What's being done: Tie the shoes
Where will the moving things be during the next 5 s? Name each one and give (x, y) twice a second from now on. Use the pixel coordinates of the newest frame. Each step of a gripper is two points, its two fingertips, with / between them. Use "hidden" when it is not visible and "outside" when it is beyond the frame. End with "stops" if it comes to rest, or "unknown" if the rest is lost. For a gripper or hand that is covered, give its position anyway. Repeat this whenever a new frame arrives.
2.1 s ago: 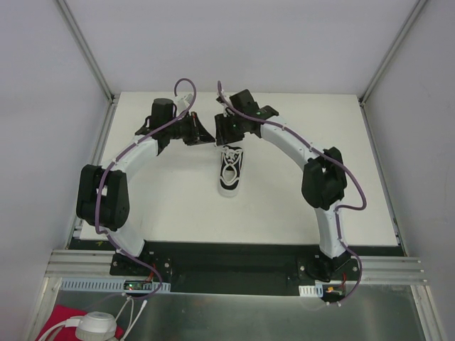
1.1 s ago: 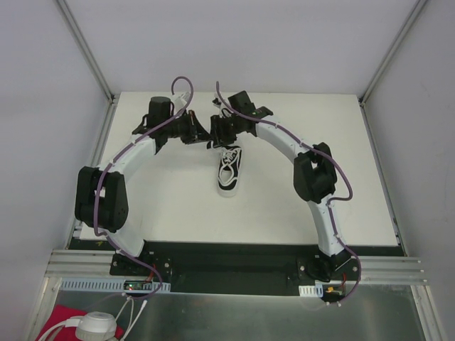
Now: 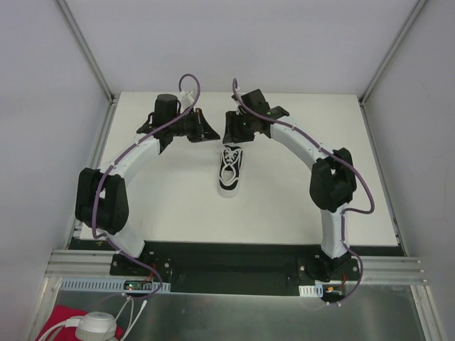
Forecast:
robot's left gripper: (219, 136)/(220, 136) (220, 132)/(220, 132) (221, 122)/(222, 122) (221, 144)/(228, 143) (221, 149)/(229, 147) (220, 154)/(226, 152) (221, 153)/(222, 153) (209, 135)/(210, 135) (206, 139)/(207, 139) (201, 125)/(202, 125) (200, 123)/(200, 123)
robot's right gripper: (224, 143)/(234, 142) (231, 146)/(241, 146) (230, 145)/(240, 145) (241, 148)/(250, 148) (255, 147)/(264, 149) (255, 148)/(265, 149) (254, 148)/(264, 149) (253, 148)/(263, 149) (239, 144)/(248, 146) (234, 144)/(243, 146) (235, 150)/(236, 150)

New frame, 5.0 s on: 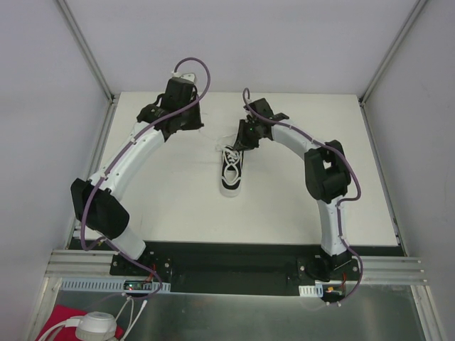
black sneaker with white laces: (231, 167) (231, 167) (231, 167) (231, 167) (229, 166) (214, 156) (224, 165) (223, 166) (221, 166) (218, 168) (214, 169)
robot's left gripper: (200, 123)/(201, 123) (197, 120)/(197, 120) (195, 119)/(195, 119) (193, 116)/(194, 116) (193, 116)/(194, 116) (193, 116)/(193, 116) (192, 120)/(193, 120) (193, 123)/(194, 123) (193, 123)/(194, 123) (185, 126)/(186, 126) (176, 142)/(190, 140)
robot's right gripper: (234, 150)/(236, 150) (237, 142)/(237, 142) (233, 136)/(233, 136) (223, 136)/(223, 136) (219, 135)/(219, 135) (218, 129)/(218, 129) (218, 135)/(218, 135) (218, 135)/(218, 135) (209, 138)/(209, 138) (210, 142)/(210, 142) (204, 142)/(204, 142)

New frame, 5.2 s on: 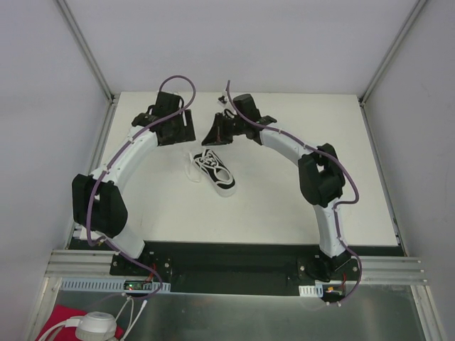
robot's left gripper: (174, 142)/(193, 139) (187, 163)/(203, 158) (200, 159)/(209, 156) (198, 165)/(205, 163) (198, 165)/(203, 164) (201, 165)/(204, 164) (202, 161)/(203, 161) stops
robot's right gripper: (203, 144)/(203, 144) (203, 146)/(203, 146) (205, 146)/(205, 146) (206, 146)/(206, 146) (206, 146)/(206, 146) (206, 146)/(206, 146) (206, 146)/(206, 146) (204, 149)/(204, 149) (205, 146)/(205, 146) (207, 155)/(212, 156) (211, 145)/(217, 147)

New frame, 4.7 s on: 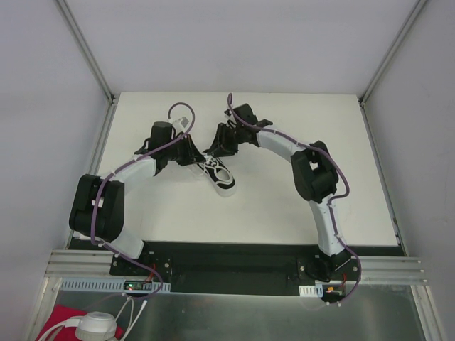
robot's right gripper: (209, 154)/(214, 156) (217, 150)/(221, 151) (213, 158)/(213, 158) (213, 158)/(213, 158) (215, 163)/(215, 163) (215, 164)/(216, 164) (216, 164)/(218, 164) (214, 162)/(215, 163) (209, 155)/(210, 156) (215, 163)/(217, 163) (215, 161)/(217, 162)

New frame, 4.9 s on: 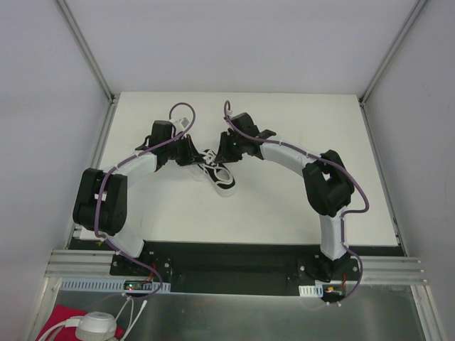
robot's right gripper: (215, 162)/(217, 162) (211, 156)/(213, 156) (219, 165)/(221, 165) (214, 160)/(216, 160) (213, 160)/(214, 161) (209, 158)/(211, 158) (209, 159)/(210, 159) (209, 160)/(211, 160) (206, 157)/(209, 157) stops

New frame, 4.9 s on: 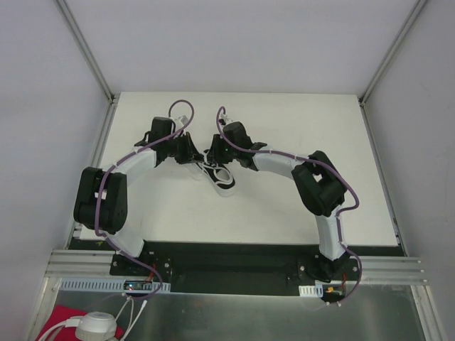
robot's right gripper: (206, 160)/(209, 160) (204, 159)/(208, 159) (203, 156)/(208, 156) (203, 154)/(209, 155) (204, 158)/(209, 158) (199, 156)/(204, 157) (199, 155)/(203, 156) (204, 156)/(208, 157) (208, 153)/(213, 154) (211, 156)/(215, 157) (200, 170)/(205, 170)

